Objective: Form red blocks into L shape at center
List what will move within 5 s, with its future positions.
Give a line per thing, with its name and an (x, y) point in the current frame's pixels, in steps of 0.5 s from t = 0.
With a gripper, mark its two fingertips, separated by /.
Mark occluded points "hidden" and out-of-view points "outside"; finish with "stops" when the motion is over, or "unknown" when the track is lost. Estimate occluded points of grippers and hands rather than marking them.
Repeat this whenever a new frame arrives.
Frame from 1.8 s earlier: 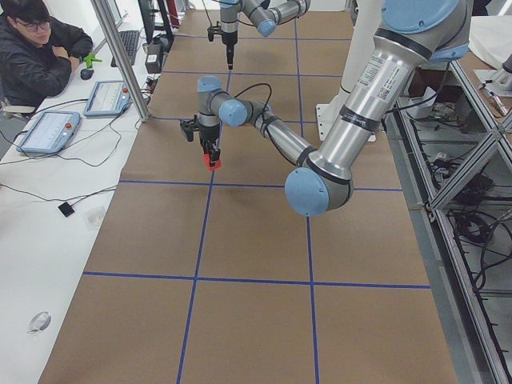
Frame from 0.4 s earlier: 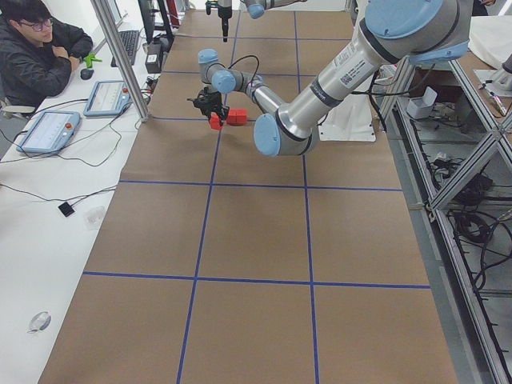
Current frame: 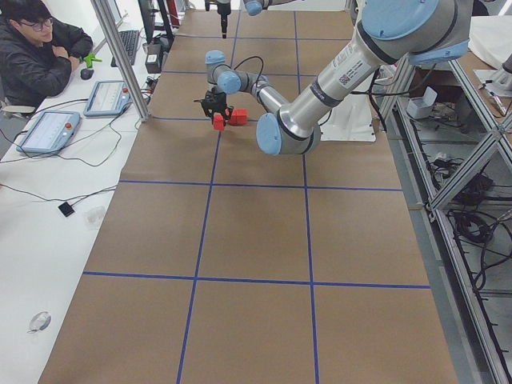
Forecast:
red cube block: (218, 122) (222, 123) (225, 123) (225, 122) (226, 122) (228, 122) stops
robot's left gripper: (224, 126)/(214, 125) (229, 127)/(219, 126) (231, 126)/(221, 126) (231, 125)/(221, 124) (233, 125)/(223, 124) stops

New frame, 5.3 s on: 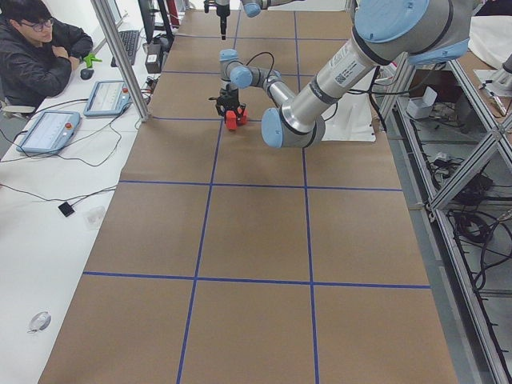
robot's left gripper: (237, 124)/(227, 124) (240, 123)/(223, 121) (240, 122)/(223, 120) (241, 109)/(223, 106) (224, 127)/(207, 121) (198, 185)/(186, 172) (172, 245)/(173, 221) (170, 265)/(179, 238) (183, 276)/(191, 248) (193, 266)/(200, 239) (203, 270)/(209, 242)
robot's right gripper: (225, 40)/(225, 32) (225, 40)/(225, 32) (225, 40)/(225, 32) (225, 40)/(225, 32) (224, 38)/(223, 31) (224, 34)/(225, 26) (224, 30)/(226, 23) (226, 26)/(228, 20) (232, 19)/(235, 14) (241, 11)/(243, 7) (247, 4)/outside

